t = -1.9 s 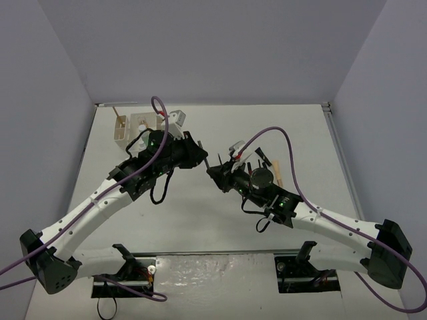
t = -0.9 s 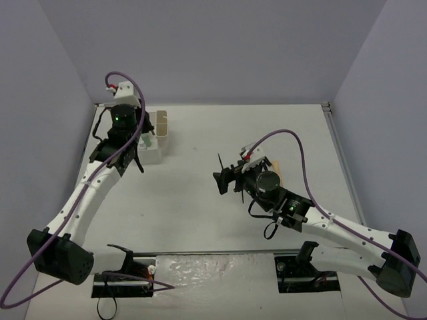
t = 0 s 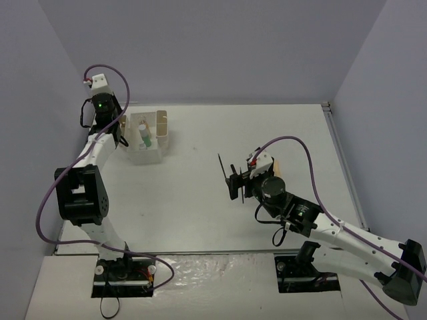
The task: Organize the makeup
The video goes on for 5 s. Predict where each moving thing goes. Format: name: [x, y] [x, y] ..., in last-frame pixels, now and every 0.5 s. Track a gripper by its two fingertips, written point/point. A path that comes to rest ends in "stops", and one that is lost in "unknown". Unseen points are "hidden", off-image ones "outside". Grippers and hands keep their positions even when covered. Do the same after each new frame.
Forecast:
white makeup pencil: hidden hidden hidden hidden hidden hidden [242, 177] [224, 162] [209, 153] [208, 152] [206, 151]
robot's left gripper: [111, 102]/[112, 102] [113, 111]/[118, 110] [106, 115]/[122, 109] [125, 131]/[148, 125] [140, 180]/[163, 179] [141, 180]/[163, 179] [144, 179]/[166, 178] [175, 160]/[193, 158] [197, 150]/[212, 149] [210, 145]/[212, 145] [203, 141]/[203, 141]
robot's right gripper: [227, 179]/[250, 169] [233, 178]/[257, 168] [239, 179]/[263, 172] [248, 187]/[262, 187] [250, 195]/[255, 195] [249, 193]/[250, 193] [250, 188]/[250, 188] [229, 170]/[229, 170] [215, 170]/[215, 170] [212, 171]/[212, 171] [204, 178]/[223, 165]

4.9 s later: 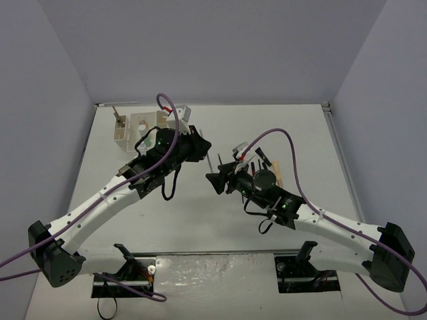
white makeup pencil: [206, 151] hidden hidden hidden hidden hidden [120, 118] stops
robot's left gripper: [209, 144]/[209, 144] [159, 123]/[159, 123] [110, 106]/[110, 106] [108, 98]/[108, 98] [111, 104]/[116, 102] [104, 111]/[120, 104] [129, 134]/[152, 128] [142, 184]/[163, 181] stops
robot's right gripper: [208, 174]/[215, 168] [214, 175]/[235, 164] [224, 181]/[246, 171] [231, 184]/[253, 174] [233, 184]/[256, 175] [234, 185]/[257, 177] [235, 192]/[250, 190] [225, 179]/[233, 177] [229, 178]/[234, 177] [234, 177]/[237, 177] [235, 176]/[236, 176]

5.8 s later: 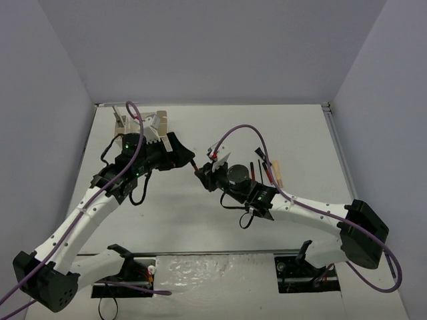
red lip gloss with black cap: [193, 164] [194, 163] [193, 161] [181, 145] hidden hidden hidden [165, 120] stops
red lip gloss with black cap: [253, 173] [253, 173] [253, 173] [253, 173] hidden [253, 173] [253, 173] [253, 173] [253, 173] hidden [223, 157]
robot's left gripper: [179, 157]/[194, 155] [189, 162]/[200, 161] [196, 160]/[198, 160] [177, 134]/[179, 134] [160, 100]/[162, 100] [158, 103]/[160, 103] [152, 108]/[167, 107] [131, 105]/[155, 101] [138, 171]/[160, 169] [136, 169]/[159, 167] [156, 167]/[176, 163]
robot's right gripper: [197, 171]/[198, 170] [195, 169]/[196, 168] [195, 169]/[197, 168] [196, 176]/[217, 164] [222, 172]/[245, 163] [233, 171]/[256, 165] [239, 175]/[262, 171] [251, 172]/[270, 173] [249, 174]/[258, 174] [251, 176]/[253, 176] [236, 170]/[238, 170]

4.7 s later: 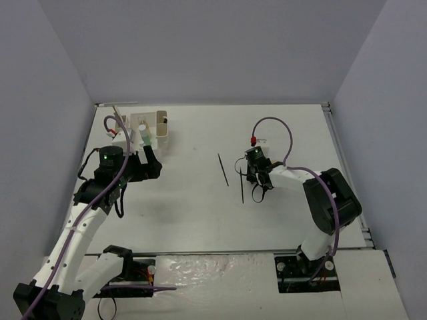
red lip gloss with black cap: hidden [223, 157] [208, 162] [209, 162] [209, 161] hidden hidden hidden hidden [164, 118] [164, 118]
robot's left gripper: [138, 168]/[161, 166] [170, 160]/[190, 159] [197, 155]/[214, 155] [211, 158]/[213, 158] [205, 147]/[206, 147] [167, 106]/[169, 106] [159, 102]/[161, 102] [159, 107]/[166, 107] [149, 111]/[169, 110] [139, 133]/[164, 131] [140, 173]/[163, 173]
robot's right gripper: [252, 175]/[253, 175] [224, 165]/[226, 164] [210, 170]/[211, 169] [210, 168]/[211, 167] [206, 172]/[227, 160] [230, 163]/[254, 156] [242, 166]/[266, 160] [245, 168]/[270, 163] [257, 167]/[278, 167] [269, 179]/[277, 179] [268, 177]/[273, 177]

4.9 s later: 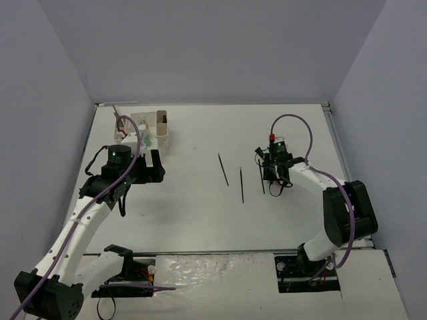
red lip gloss with black cap: [268, 173] hidden [242, 151] [216, 156] [202, 158] [189, 147] [172, 131] hidden hidden hidden hidden
robot's left gripper: [141, 172]/[163, 171] [140, 173]/[163, 172] [153, 168]/[173, 167] [187, 157]/[207, 159] [201, 156]/[209, 157] [203, 153]/[205, 153] [170, 124]/[172, 124] [152, 97]/[153, 97] [157, 98]/[159, 98] [161, 107]/[162, 107] [156, 113]/[165, 113]
robot's right gripper: [268, 177]/[273, 177] [269, 178]/[271, 179] [257, 166]/[258, 166] [212, 170]/[213, 169] [203, 170]/[204, 169] [200, 170]/[205, 167] [207, 171]/[228, 160] [222, 172]/[244, 164] [224, 171]/[246, 163] [225, 173]/[246, 165] [226, 176]/[247, 169]

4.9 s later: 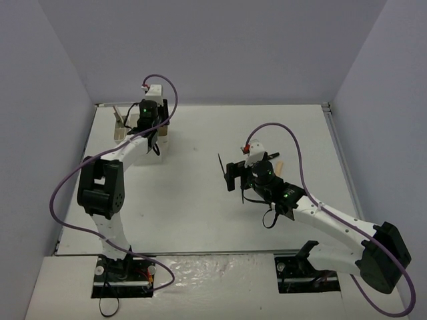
thin black makeup brush: [223, 169] [223, 169] hidden [222, 170] [213, 172] [187, 177] [184, 178] [182, 177] [166, 162] [126, 134] [107, 120]
robot's left gripper: [158, 112]/[165, 112] [132, 107]/[156, 102] [134, 159]/[157, 155] [140, 177]/[162, 174] [151, 179]/[170, 174] [168, 179]/[186, 176] [172, 166]/[182, 163] [181, 165]/[181, 165] [172, 158]/[172, 158] [113, 120]/[113, 120] [99, 106]/[99, 106]
robot's right gripper: [226, 175]/[247, 168] [225, 182]/[242, 177] [223, 180]/[230, 178] [222, 170]/[224, 170] [214, 178]/[214, 178] [186, 176]/[186, 176] [183, 180]/[183, 180] [183, 179]/[183, 179] [183, 182]/[200, 171] [224, 165]/[247, 160] [229, 169]/[253, 163]

